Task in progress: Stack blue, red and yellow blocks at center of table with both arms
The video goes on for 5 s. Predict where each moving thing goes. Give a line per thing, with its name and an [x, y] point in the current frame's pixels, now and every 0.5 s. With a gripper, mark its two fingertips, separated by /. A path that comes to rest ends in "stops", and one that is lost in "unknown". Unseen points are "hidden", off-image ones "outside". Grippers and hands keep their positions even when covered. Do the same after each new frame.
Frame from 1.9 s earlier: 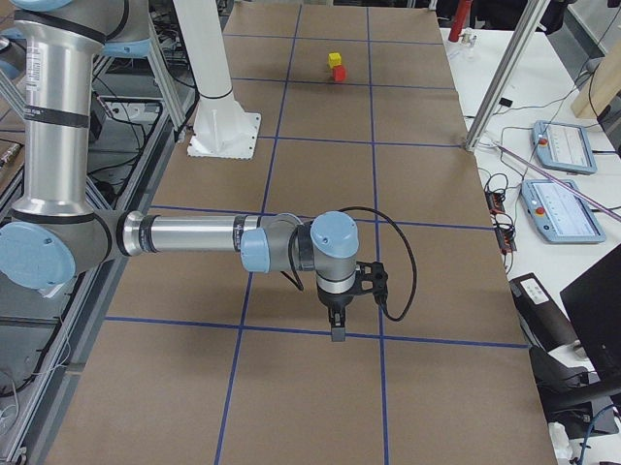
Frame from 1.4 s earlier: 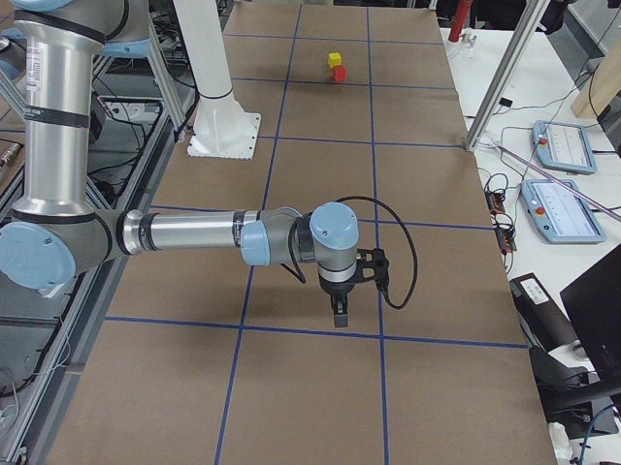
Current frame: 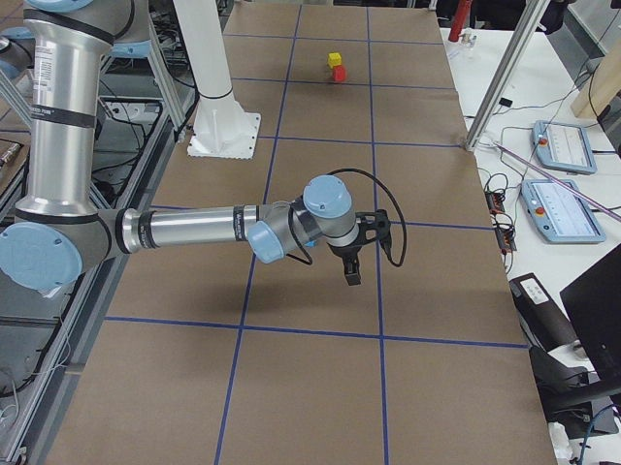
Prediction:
blue block: [307, 236] [307, 236] [307, 236] [307, 236] [307, 236] [309, 225] [331, 181] [337, 160] [344, 139] stops
robot's right gripper: [354, 244]/[357, 275] [338, 217]/[334, 242] [320, 215]/[315, 237] [314, 219]/[310, 240] [312, 227]/[309, 248] [310, 225]/[308, 238] [330, 183]/[331, 194] [348, 143]/[349, 152] [347, 133]/[347, 142] [344, 135]/[343, 144] [346, 128]/[344, 142]

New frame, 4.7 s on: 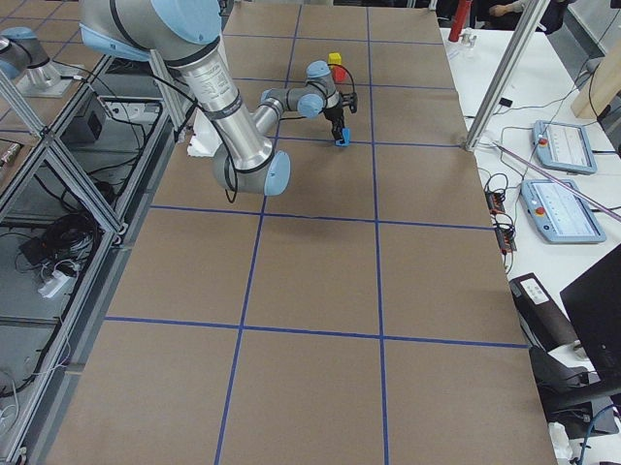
red block: [339, 74] [339, 74] [339, 74] [339, 74] [339, 74] [339, 74] [339, 74] [339, 74] [340, 72] [342, 75] [343, 93]
robot's left gripper: outside outside outside [358, 14]/[357, 20] [343, 46]/[344, 55] [339, 61]/[340, 71] [340, 66]/[342, 77] [340, 73]/[341, 84] [339, 73]/[338, 79] [345, 76]/[344, 83] [351, 99]/[350, 107]
robot's right gripper: [344, 135]/[343, 144] [358, 123]/[357, 138] [397, 128]/[399, 146] [417, 168]/[427, 191] [410, 207]/[426, 235] [403, 221]/[420, 250] [403, 221]/[420, 250] [403, 221]/[420, 250] [403, 221]/[420, 250] [399, 236]/[414, 266] [398, 255]/[410, 286]

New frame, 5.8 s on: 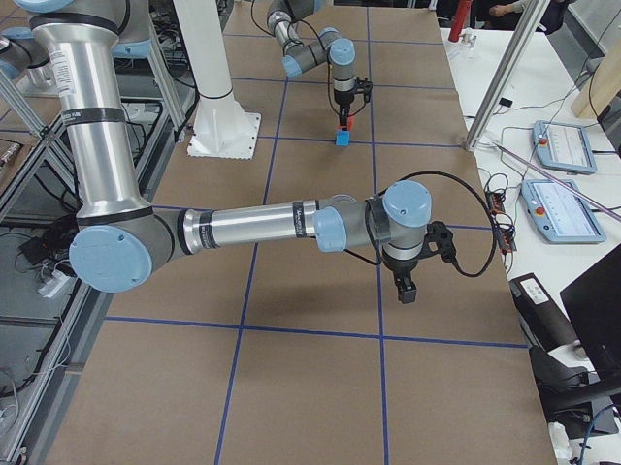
robot's left gripper: [346, 123]/[344, 132] [346, 125]/[343, 133] [345, 126]/[343, 135] [345, 126]/[343, 135] [345, 126]/[343, 135] [345, 126]/[341, 136] [347, 119]/[342, 132] [353, 76]/[346, 88] [349, 37]/[342, 47] [340, 32]/[342, 41] [335, 48]/[339, 58]

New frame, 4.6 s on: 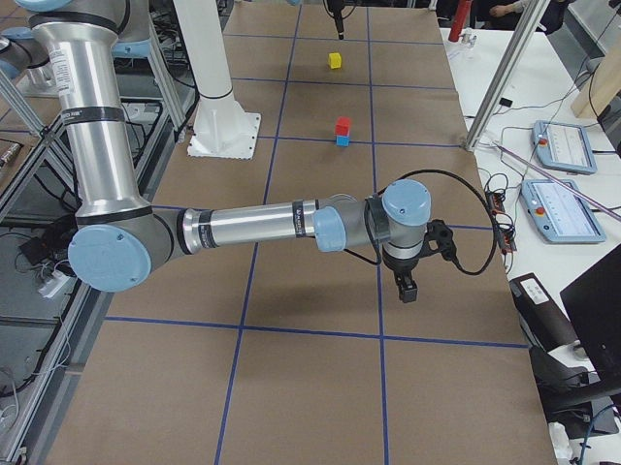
yellow block: [335, 60] [335, 60] [335, 60] [335, 60] [337, 57] [345, 64] [350, 75] [348, 94] [346, 101] [344, 109] [343, 113]
robot's left gripper: [339, 33]/[342, 43] [335, 51]/[339, 61] [335, 57]/[337, 67] [335, 61]/[336, 67] [337, 57]/[337, 63] [350, 57]/[349, 64] [351, 75]/[350, 82] [349, 98]/[347, 106] [350, 107]/[348, 115] [346, 110]/[342, 118] [344, 111]/[340, 119]

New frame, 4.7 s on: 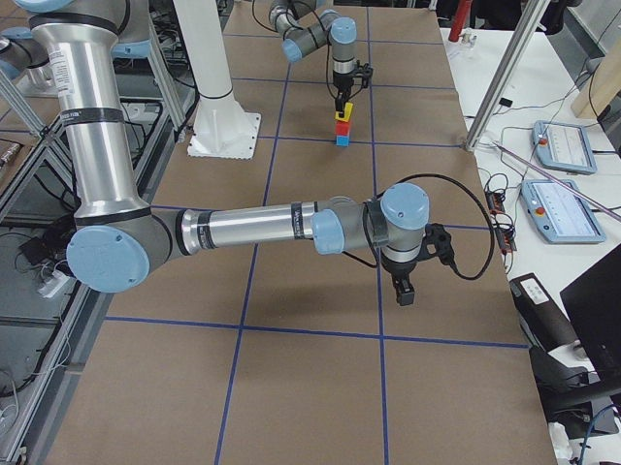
robot's left gripper: [345, 111]/[341, 119] [344, 112]/[340, 119] [345, 113]/[341, 121] [345, 114]/[341, 122] [349, 105]/[343, 118] [367, 53]/[360, 65] outside outside outside outside outside
robot's right gripper: [391, 267]/[401, 300] [390, 267]/[401, 300] [390, 267]/[401, 300] [390, 267]/[401, 300] [390, 268]/[401, 300] [390, 270]/[400, 304] [388, 291]/[398, 327] [369, 310]/[378, 348] [366, 311]/[375, 349] stops

